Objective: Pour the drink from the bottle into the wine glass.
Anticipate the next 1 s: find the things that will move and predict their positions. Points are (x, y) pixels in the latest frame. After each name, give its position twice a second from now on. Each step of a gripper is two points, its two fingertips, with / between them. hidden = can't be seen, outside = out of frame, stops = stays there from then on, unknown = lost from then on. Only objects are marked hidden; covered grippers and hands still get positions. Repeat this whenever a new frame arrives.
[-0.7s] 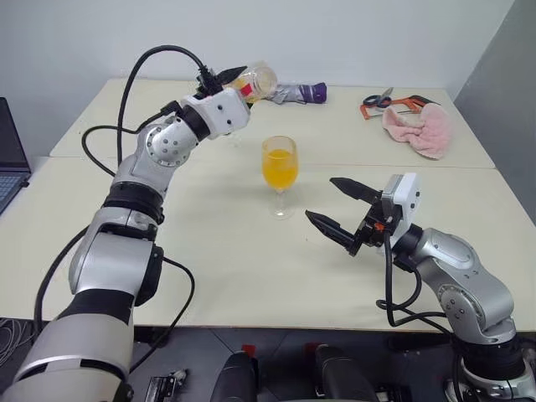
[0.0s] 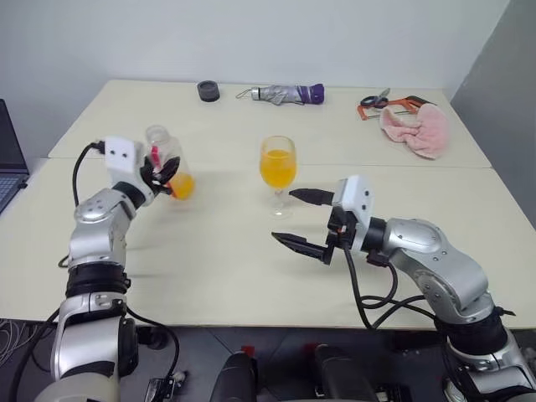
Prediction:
clear plastic bottle of orange drink: (170, 164) (159, 172) (159, 172)
left gripper: (149, 154)/(179, 157) (135, 162)/(170, 165) (140, 174)/(177, 181)
right gripper: (271, 233)/(288, 193) (256, 233)/(272, 193) (266, 243)/(281, 203)

